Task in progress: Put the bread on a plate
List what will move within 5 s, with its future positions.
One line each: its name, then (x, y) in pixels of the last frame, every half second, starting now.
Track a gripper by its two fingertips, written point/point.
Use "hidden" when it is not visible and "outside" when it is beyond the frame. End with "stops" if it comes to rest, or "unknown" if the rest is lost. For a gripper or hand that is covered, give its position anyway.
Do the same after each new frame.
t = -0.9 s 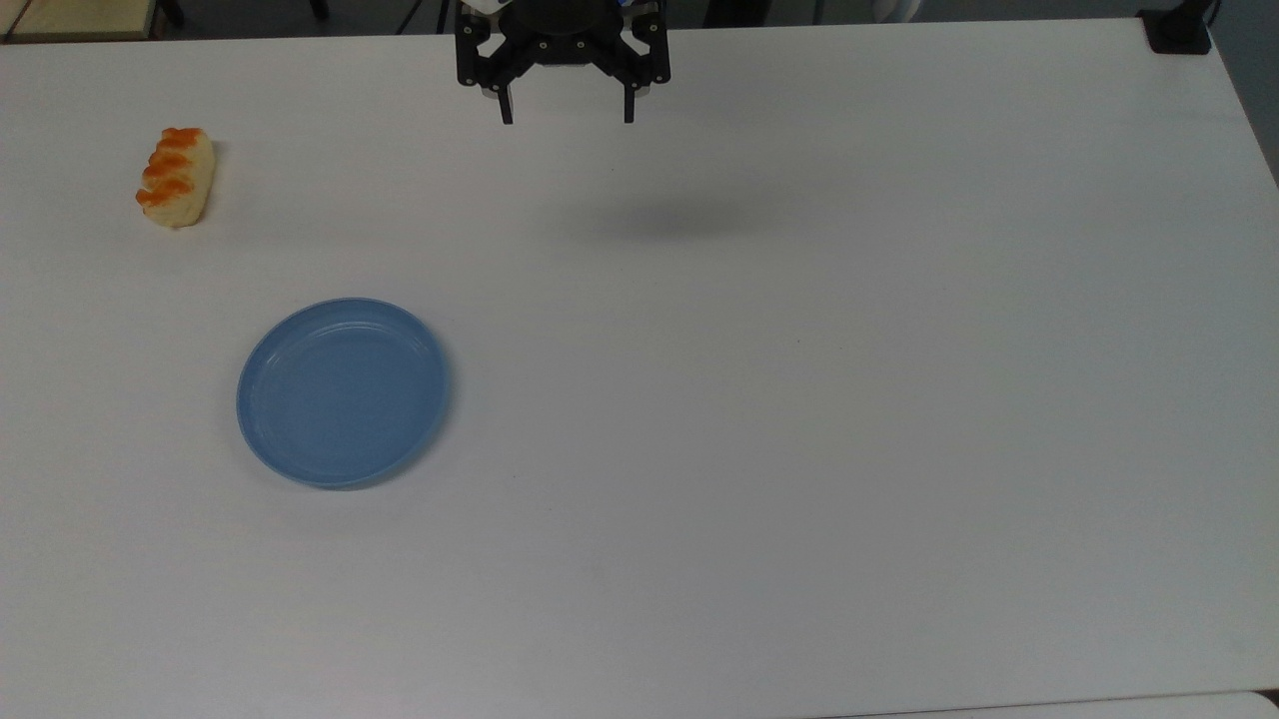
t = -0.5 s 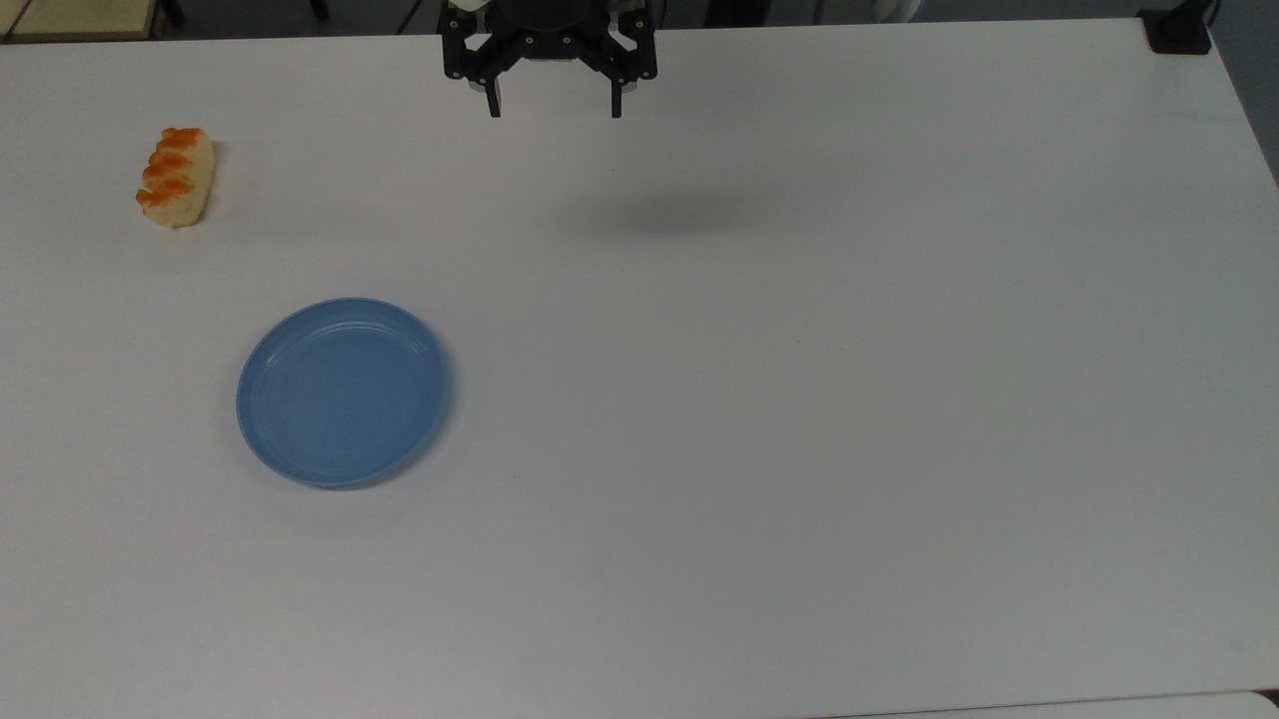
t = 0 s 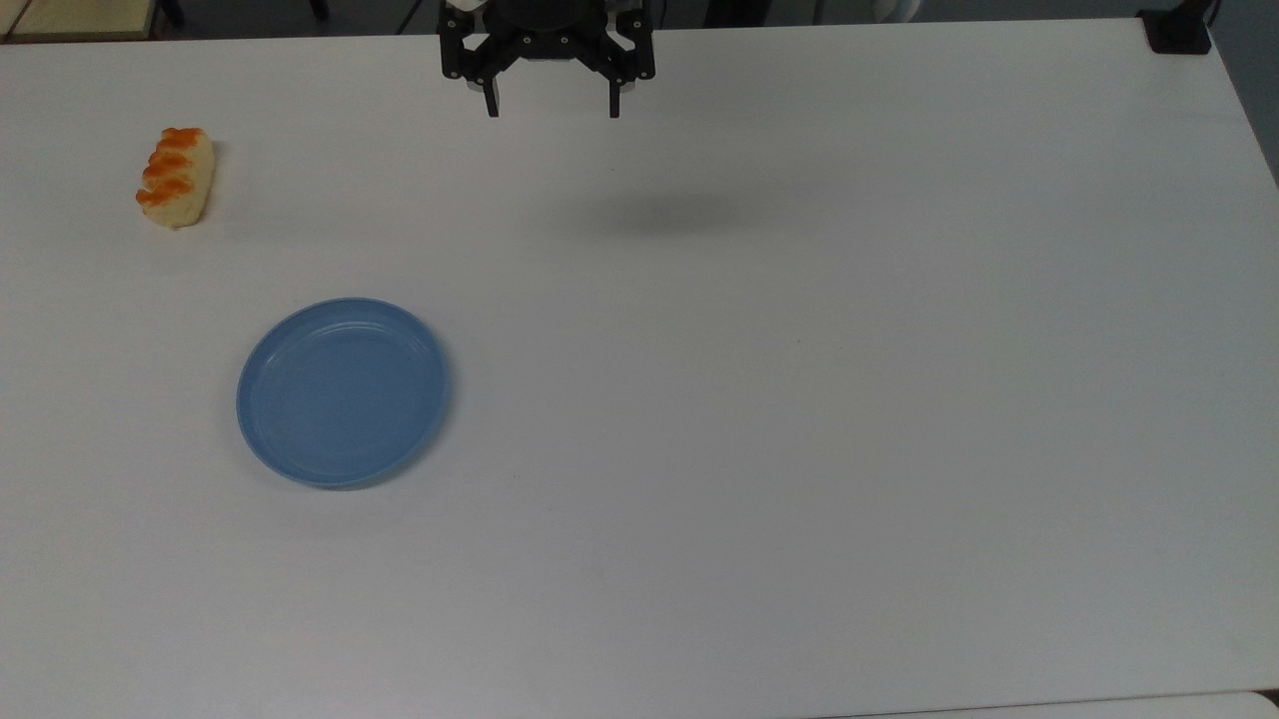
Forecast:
orange-topped bread roll: (176, 178) (176, 178) (176, 178) (176, 178) (176, 178) (176, 178) (170, 183) (196, 240) (278, 335) (327, 389) (336, 399)
gripper: (497, 106)/(608, 107) (497, 106)/(607, 106) (343, 109)/(451, 113) (192, 159)/(286, 174) (151, 164)/(238, 177) (128, 156)/(213, 168) (148, 182)/(203, 190) (167, 237)/(184, 239) (270, 347)/(292, 350) (294, 373)/(376, 382) (313, 260)/(415, 271)

